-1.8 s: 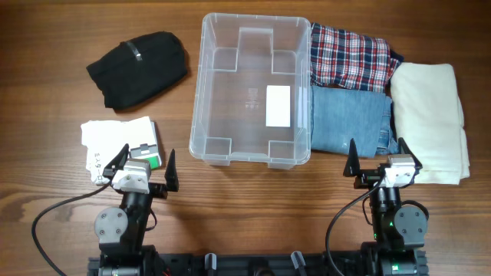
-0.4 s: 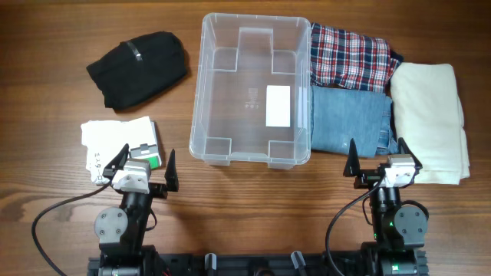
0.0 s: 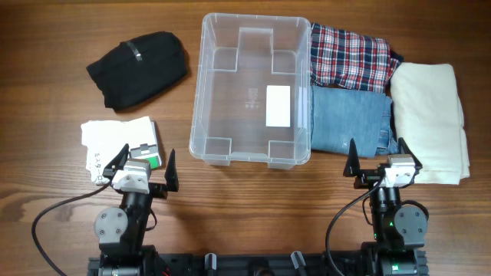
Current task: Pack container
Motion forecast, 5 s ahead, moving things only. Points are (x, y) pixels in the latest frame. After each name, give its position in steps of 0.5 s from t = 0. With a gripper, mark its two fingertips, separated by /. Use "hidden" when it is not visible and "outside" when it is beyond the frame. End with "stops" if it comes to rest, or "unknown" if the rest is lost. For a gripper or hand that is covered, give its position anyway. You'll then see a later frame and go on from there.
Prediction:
robot's right gripper: (354, 140)/(397, 138) (354, 140)/(397, 138) (354, 140)/(397, 138) (353, 140)/(396, 138) (346, 142)/(389, 138) (363, 137)/(408, 137) (364, 109)/(400, 120) (376, 119)/(412, 132) (368, 122)/(401, 135) (355, 124)/(388, 133) (360, 126)/(394, 136)

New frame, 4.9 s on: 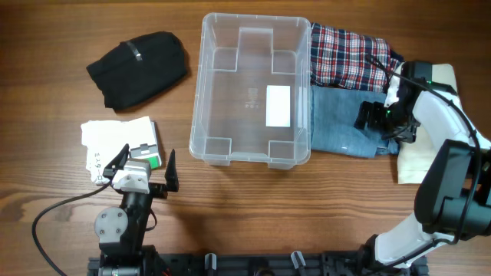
robot's right gripper: (358, 125)/(391, 135) (360, 127)/(393, 138) (360, 128)/(384, 139) (361, 128)/(392, 144) (363, 129)/(395, 144) (370, 129)/(401, 146) (366, 131)/(396, 149) (355, 133)/(387, 147) (354, 130)/(388, 143) (363, 136)/(394, 153) (359, 140)/(389, 158)

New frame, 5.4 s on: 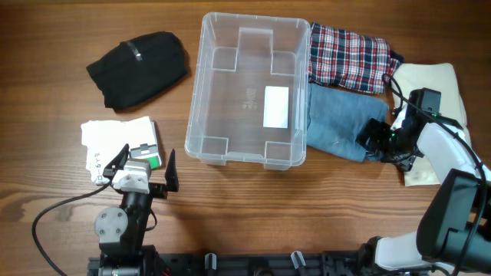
folded blue jeans: (347, 122) (347, 122) (347, 122) (346, 122) (346, 122) (349, 111) (374, 85) (295, 59) (257, 50) (246, 51) (238, 54)
robot's right gripper: (359, 139)/(388, 158) (359, 138)/(386, 159) (360, 138)/(388, 158) (363, 139)/(377, 148) (365, 139)/(372, 144) (375, 118)/(383, 122) (405, 83)/(414, 85) (341, 37)/(349, 37) (280, 26)/(288, 31) (257, 39)/(264, 43) (255, 44)/(262, 48)

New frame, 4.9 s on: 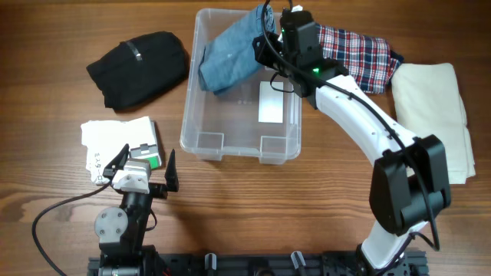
folded blue jeans: (237, 52) (241, 61) (245, 70) stops
robot's right gripper: (255, 42)/(263, 45) (245, 46)/(274, 53) (264, 45)/(296, 41) (337, 57)/(346, 59) (376, 37)/(377, 37) (360, 71)/(360, 71) (347, 83)/(353, 85) (379, 58)/(405, 71) (390, 97)/(390, 97) (404, 105)/(404, 105) (392, 55)/(421, 70)

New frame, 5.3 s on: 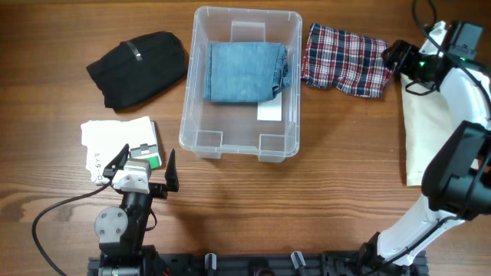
folded plaid shirt: (348, 61) (349, 60) (350, 59) (363, 52) (340, 52) (264, 77) (230, 94) (229, 101) (229, 107) (238, 115) (242, 118)
robot's right gripper: (381, 54)/(409, 69) (367, 67)/(395, 81) (373, 71)/(375, 72) (399, 38)/(401, 39) (357, 41)/(359, 42) (262, 62)/(264, 63) (238, 78)/(241, 79) (235, 86)/(238, 87) (235, 95)/(238, 96) (262, 106)/(288, 101) (279, 91)/(279, 91)

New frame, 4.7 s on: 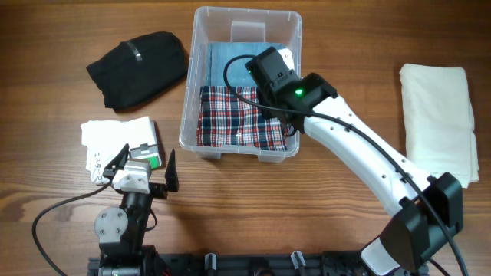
robot's left gripper: (129, 145)/(172, 150) (129, 145)/(172, 150) (129, 145)/(172, 150) (129, 145)/(172, 150) (129, 145)/(172, 150) (147, 143)/(187, 156) (77, 117)/(134, 116) (85, 65)/(133, 52) (74, 85)/(105, 58) (85, 86)/(116, 66) (105, 98)/(132, 79)
robot's right gripper: (269, 98)/(294, 92) (279, 95)/(279, 94) (270, 120)/(271, 120) (293, 75)/(300, 75) (343, 68)/(387, 82) stops

